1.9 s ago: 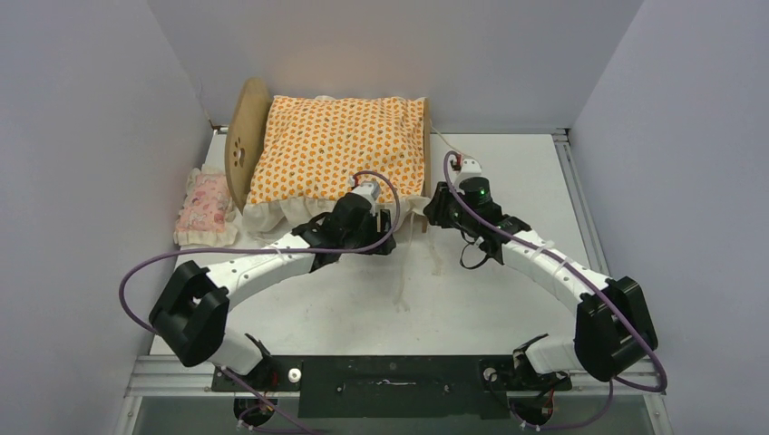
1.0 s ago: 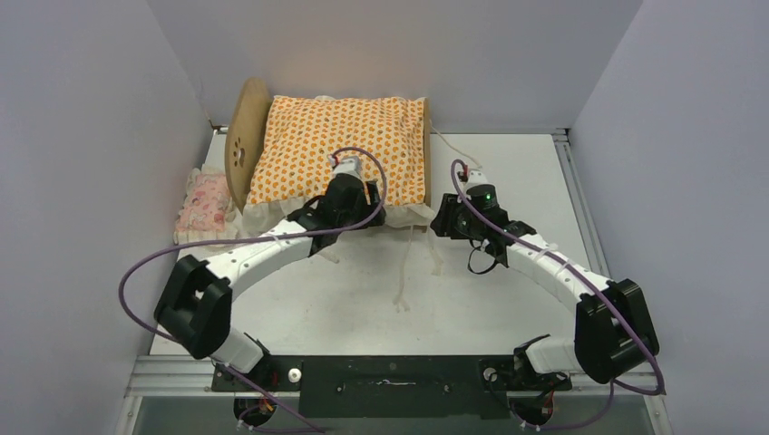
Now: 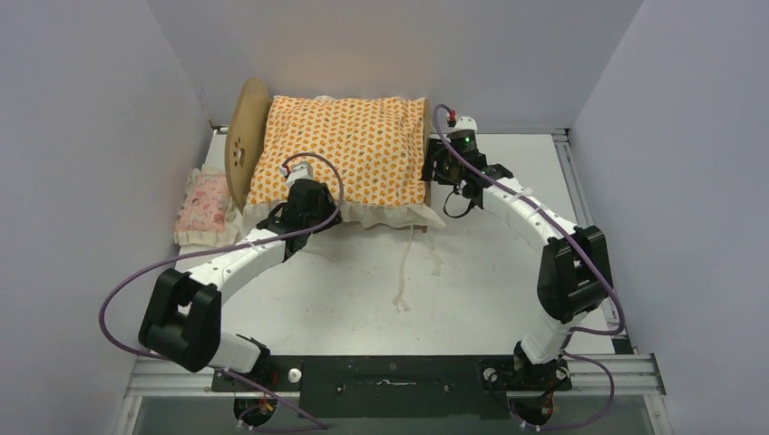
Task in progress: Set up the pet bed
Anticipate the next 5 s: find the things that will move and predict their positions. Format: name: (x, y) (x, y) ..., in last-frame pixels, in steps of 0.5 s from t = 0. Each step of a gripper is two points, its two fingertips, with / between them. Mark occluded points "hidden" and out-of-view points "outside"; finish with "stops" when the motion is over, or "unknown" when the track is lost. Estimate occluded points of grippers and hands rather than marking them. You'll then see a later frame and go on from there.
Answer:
robot's left gripper: (324, 217)/(338, 211) (325, 197)/(329, 196) (292, 223)/(313, 217) (323, 218)/(332, 215) (284, 219)/(302, 215) (282, 222)/(302, 213) (293, 223)/(306, 211) (301, 214)/(302, 212) (282, 208)/(284, 207) (256, 205)/(277, 195) (243, 212)/(276, 201)
robot's right gripper: (423, 171)/(448, 172) (429, 170)/(454, 171) (429, 169)/(454, 171) (423, 172)/(447, 173) (421, 173)/(446, 173) (343, 213)/(364, 194) (327, 237)/(343, 213) (336, 217)/(339, 213) (349, 217)/(351, 213) (365, 203)/(378, 187) (426, 145)/(449, 142)

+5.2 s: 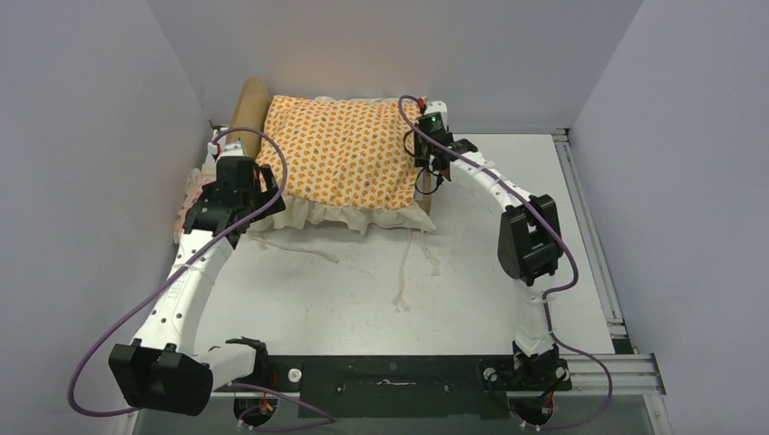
wooden pet bed frame: (333, 160) (328, 185) (322, 210) (319, 225) (319, 233) (319, 241) (318, 242) (318, 240) (344, 227) (420, 219) (427, 221)
orange patterned mattress with white ruffle: (339, 161) (332, 187) (325, 213) (322, 229) (322, 237) (322, 244) (321, 246) (319, 246) (341, 233) (419, 223) (424, 225)
small pink frilled pillow: (207, 208) hidden hidden (207, 204) (207, 202) (207, 200) (210, 196) (215, 192) (232, 178) (231, 169) (233, 177)
robot's left gripper: (238, 213)/(275, 202) (236, 211)/(274, 199) (206, 214)/(245, 193) (177, 216)/(202, 183) (235, 178)/(260, 153) (340, 133)/(367, 120) (229, 149)/(263, 126) (180, 208)/(193, 172) (221, 171)/(232, 140) (334, 132)/(354, 111) (271, 144)/(305, 128)
robot's right gripper: (424, 159)/(435, 158) (418, 228)/(426, 228) (447, 157)/(473, 157) (423, 170)/(443, 171) (427, 210)/(444, 214) (429, 242)/(450, 245) (423, 217)/(451, 212) (417, 219)/(444, 213) (419, 222)/(447, 216) (421, 233)/(447, 219) (402, 311)/(405, 276)

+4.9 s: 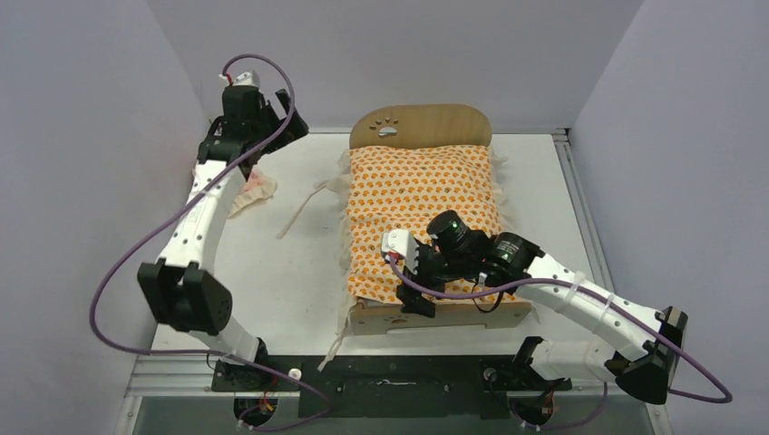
wooden pet bed frame: (428, 221) (424, 222) (415, 220) (385, 201) (384, 201) (384, 201) (396, 197) (407, 192) (417, 189) stops
orange patterned mattress with white ruffle: (424, 225) (420, 225) (412, 222) (384, 205) (383, 204) (383, 204) (393, 200) (403, 196) (411, 192) stops
robot's left gripper: (273, 143)/(306, 127) (244, 200)/(283, 189) (234, 207)/(275, 197) (218, 201)/(263, 187) (251, 247)/(285, 224) (281, 263)/(310, 237) (310, 254)/(314, 250) (300, 210)/(306, 208) (301, 161)/(330, 158) (254, 185)/(293, 175) (246, 257)/(284, 242)
robot's right gripper: (402, 309)/(405, 274) (398, 325)/(396, 308) (360, 312)/(360, 305) (290, 247)/(300, 236) (428, 138)/(454, 121) (464, 116)/(486, 99) (461, 124)/(468, 118) (504, 166)/(514, 165) (506, 179)/(525, 181) (382, 222)/(401, 200) (350, 297)/(358, 280)

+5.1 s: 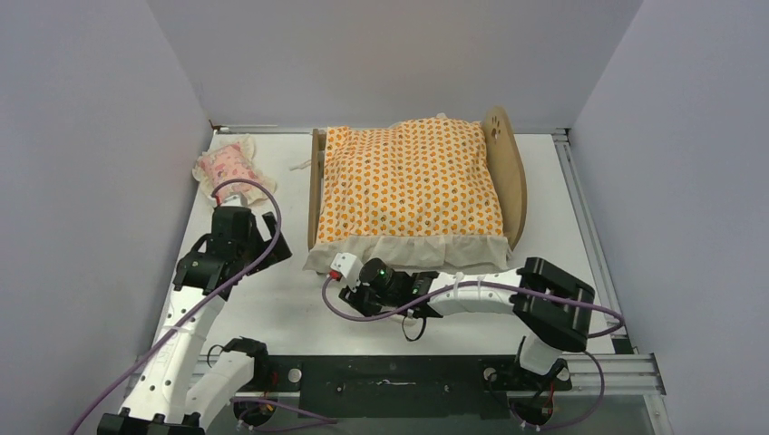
robot's left gripper: (250, 264)/(287, 249) (264, 272)/(298, 256) (299, 282)/(327, 269) (320, 294)/(335, 280) (329, 285)/(330, 284) (313, 272)/(314, 271) (311, 279)/(312, 278) (305, 281)/(307, 280) (311, 252)/(313, 252) (327, 184)/(329, 185) (324, 178)/(326, 180)
robot's right gripper: (352, 303)/(358, 291) (351, 293)/(353, 290) (351, 282)/(354, 280) (334, 298)/(336, 295) (330, 295)/(334, 289) (329, 261)/(338, 240) (333, 272)/(333, 246) (332, 253)/(332, 244) (352, 238)/(353, 234) (361, 229)/(363, 226) (358, 230)/(360, 226)

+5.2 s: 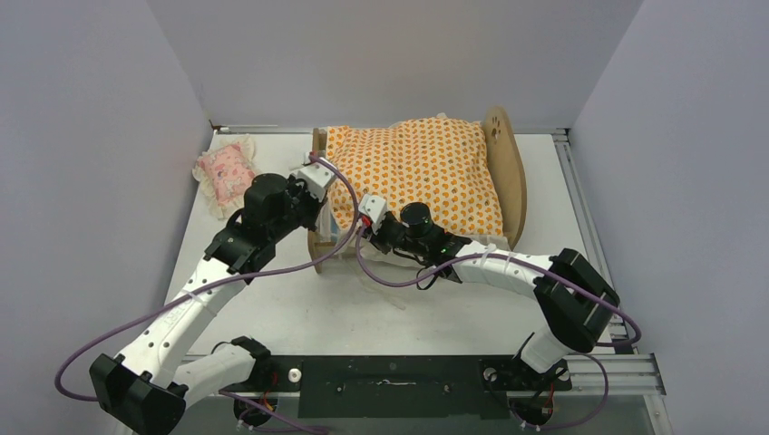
robot's left gripper: (325, 196)/(327, 197) (299, 212)/(332, 222) (284, 219)/(321, 222) (299, 242)/(321, 241) (313, 224)/(321, 224) (309, 206)/(331, 203) (254, 200)/(293, 190) (252, 226)/(291, 217) (255, 231)/(293, 222) (263, 249)/(300, 239) (283, 238)/(316, 229)
robot's right gripper: (357, 231)/(359, 228) (350, 234)/(352, 230) (347, 233)/(349, 229) (350, 226)/(352, 221) (347, 224)/(360, 208) (322, 264)/(336, 252) (323, 274)/(332, 261) (325, 265)/(332, 251) (326, 256)/(328, 251) (325, 309)/(325, 305) (340, 292)/(347, 276)

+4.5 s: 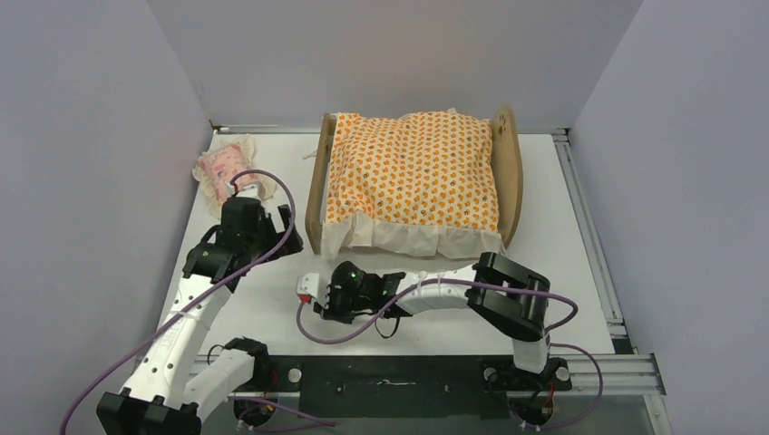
wooden pet bed frame: (416, 181) (416, 181) (426, 180) (442, 178) stops
orange patterned mattress with white ruffle: (413, 183) (413, 183) (423, 181) (438, 179) stops
robot's left gripper: (264, 251)/(301, 240) (285, 236)/(317, 227) (311, 229)/(324, 226) (335, 232)/(351, 229) (315, 277)/(336, 272) (329, 296)/(335, 295) (338, 322)/(344, 321) (317, 305)/(336, 300) (289, 298)/(308, 290) (280, 290)/(300, 279) (287, 286)/(308, 277)
robot's right gripper: (323, 316)/(324, 312) (345, 288)/(353, 272) (373, 301)/(388, 285) (388, 293)/(393, 289) (379, 293)/(382, 290) (375, 284)/(377, 281) (373, 286)/(376, 283) (351, 289)/(353, 286) (310, 283)/(322, 273) (342, 325)/(342, 304) (341, 336)/(335, 321)

